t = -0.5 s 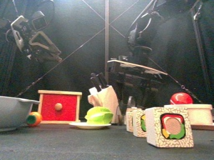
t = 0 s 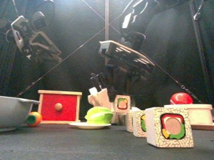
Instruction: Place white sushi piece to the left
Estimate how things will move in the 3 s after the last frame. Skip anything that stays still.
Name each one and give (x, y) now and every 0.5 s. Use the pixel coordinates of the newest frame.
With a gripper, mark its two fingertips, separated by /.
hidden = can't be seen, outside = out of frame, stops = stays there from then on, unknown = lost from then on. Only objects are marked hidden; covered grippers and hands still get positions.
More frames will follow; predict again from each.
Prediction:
white sushi piece: (122, 104) (102, 107) (82, 110) (68, 108) (62, 119) (61, 121) (59, 124)
right gripper: (113, 102)/(132, 105) (95, 105)/(110, 106) (76, 108)/(88, 107) (64, 107)/(73, 105) (59, 119)/(68, 116) (59, 119)/(68, 117) (59, 122)/(68, 118)

